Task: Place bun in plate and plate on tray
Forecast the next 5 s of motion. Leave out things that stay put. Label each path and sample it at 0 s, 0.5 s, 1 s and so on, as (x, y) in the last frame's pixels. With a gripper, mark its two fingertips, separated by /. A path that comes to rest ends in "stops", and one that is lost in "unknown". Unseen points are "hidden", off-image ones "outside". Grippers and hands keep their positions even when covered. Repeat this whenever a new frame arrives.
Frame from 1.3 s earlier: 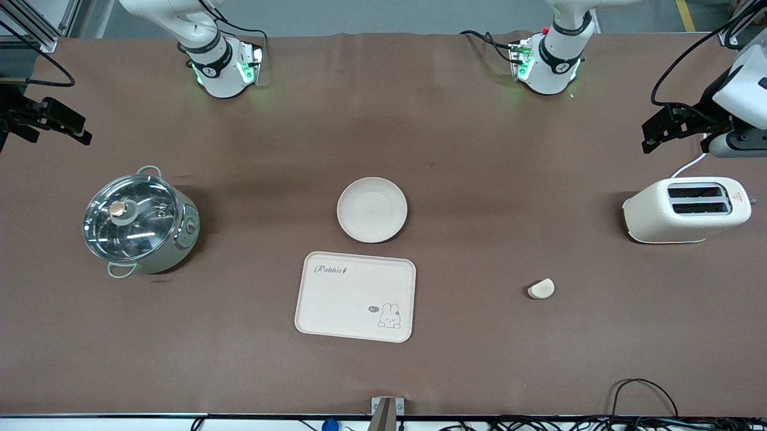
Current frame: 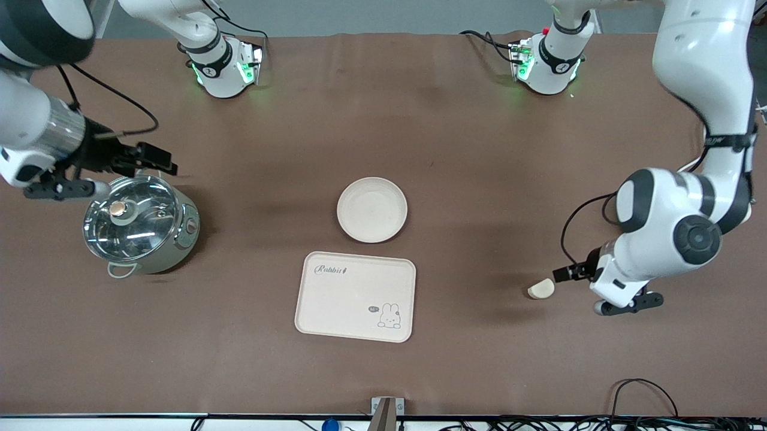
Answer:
small white bun: (542, 289) (542, 289) (542, 289) (532, 283) (497, 261) (461, 239) hidden hidden hidden (394, 220) (397, 246)
round cream plate: (372, 210) (372, 210) (372, 210) (372, 210) (372, 210) (372, 210) (372, 210) (372, 210) (374, 212) (380, 219) (383, 245)
robot's left gripper: (560, 276)/(594, 270) (543, 297)/(572, 286) (530, 299)/(558, 288) (532, 297)/(551, 290) (530, 288)/(541, 284) (472, 252)/(482, 249) (399, 216)/(408, 212) (369, 215)/(386, 204) (362, 227)/(388, 210) (433, 248)/(466, 228) (562, 239)/(606, 227)
robot's right gripper: (135, 172)/(174, 170) (190, 201)/(225, 199) (250, 216)/(282, 214) (291, 222)/(320, 222) (309, 207)/(338, 205) (322, 205)/(350, 203) (324, 206)/(349, 205) (332, 209)/(349, 209) (342, 210)/(343, 210) (346, 215)/(347, 215) (347, 241)/(349, 241)

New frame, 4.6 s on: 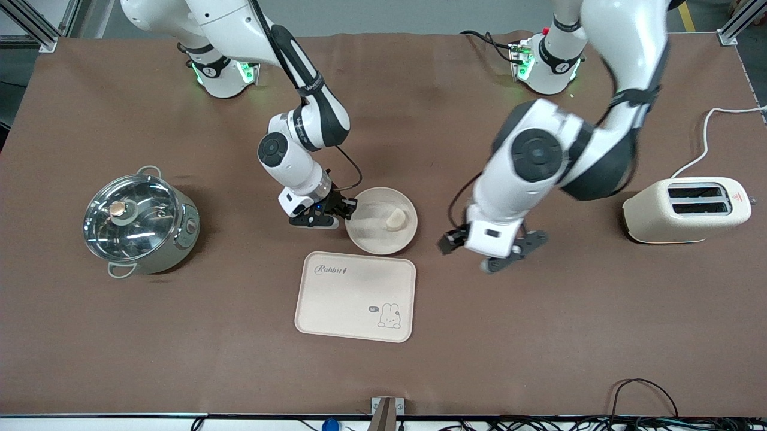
small white bun: (394, 220) (393, 254) (372, 297) (369, 309) stops
round cream plate: (381, 220) (379, 253) (358, 296) (356, 308) stops
robot's left gripper: (448, 249)/(481, 230) (583, 234)/(630, 224) (634, 192)/(690, 189) (622, 155)/(673, 153) (619, 151)/(670, 149) (619, 152)/(670, 149) (620, 152)/(670, 150) stops
robot's right gripper: (347, 217)/(349, 217) (344, 248)/(345, 248) (322, 287)/(323, 287) (324, 293)/(326, 293) (324, 283)/(342, 290) (319, 282)/(342, 293) (267, 266)/(297, 272) (134, 206)/(177, 209) (22, 163)/(69, 164) (4, 125)/(57, 126) (12, 136)/(66, 137)

